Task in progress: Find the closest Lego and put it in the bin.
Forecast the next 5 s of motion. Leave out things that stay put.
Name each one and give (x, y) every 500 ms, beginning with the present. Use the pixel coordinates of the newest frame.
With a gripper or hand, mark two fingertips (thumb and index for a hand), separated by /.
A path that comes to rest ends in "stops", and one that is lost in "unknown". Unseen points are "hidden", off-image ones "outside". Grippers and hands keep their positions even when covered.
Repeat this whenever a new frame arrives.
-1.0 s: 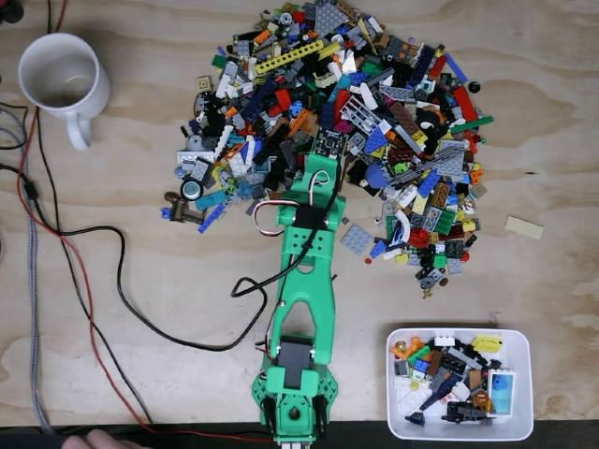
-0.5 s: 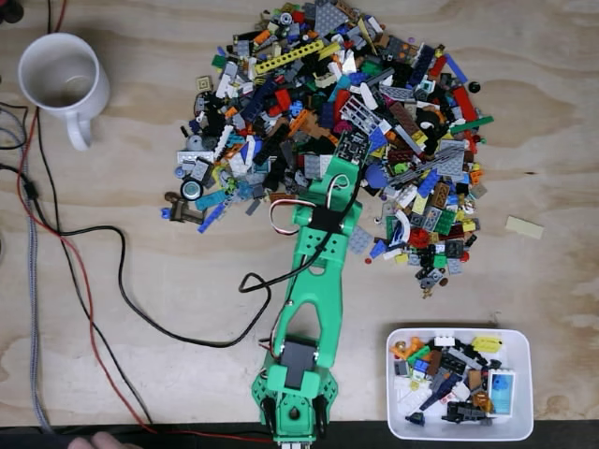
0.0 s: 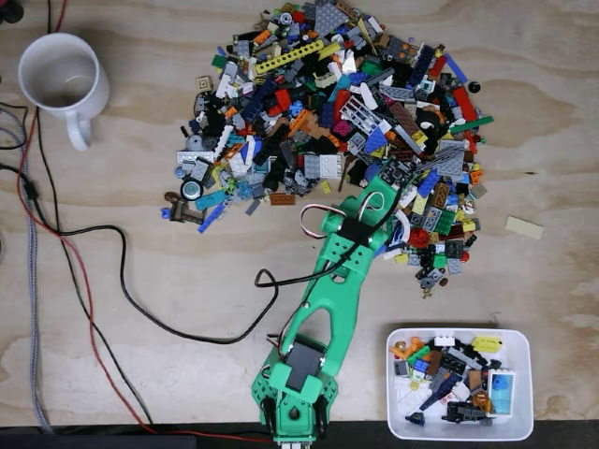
human hand: outside outside outside outside outside outside outside outside (124, 447)/(95, 442) (128, 446)/(107, 429) (128, 447)/(106, 437)
gripper: (353, 236)/(362, 227) (348, 261)/(365, 247) (352, 256)/(368, 244) (353, 262)/(371, 248) (354, 261)/(368, 250) (353, 259)/(365, 248) (398, 259)/(410, 252) (416, 289)/(436, 280) (339, 235)/(357, 219) (340, 229)/(360, 212) (340, 226)/(352, 215)

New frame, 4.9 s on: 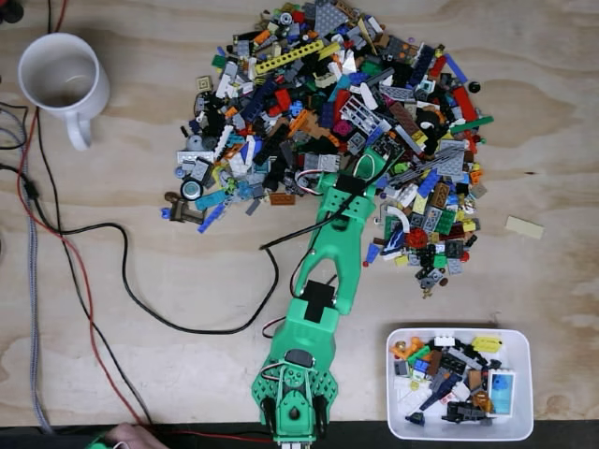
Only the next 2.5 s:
gripper: (340, 225)/(353, 214) (346, 227)/(358, 216) (407, 246)/(423, 236) (471, 350)/(492, 348) (482, 341)/(508, 340) (328, 230)/(333, 223)

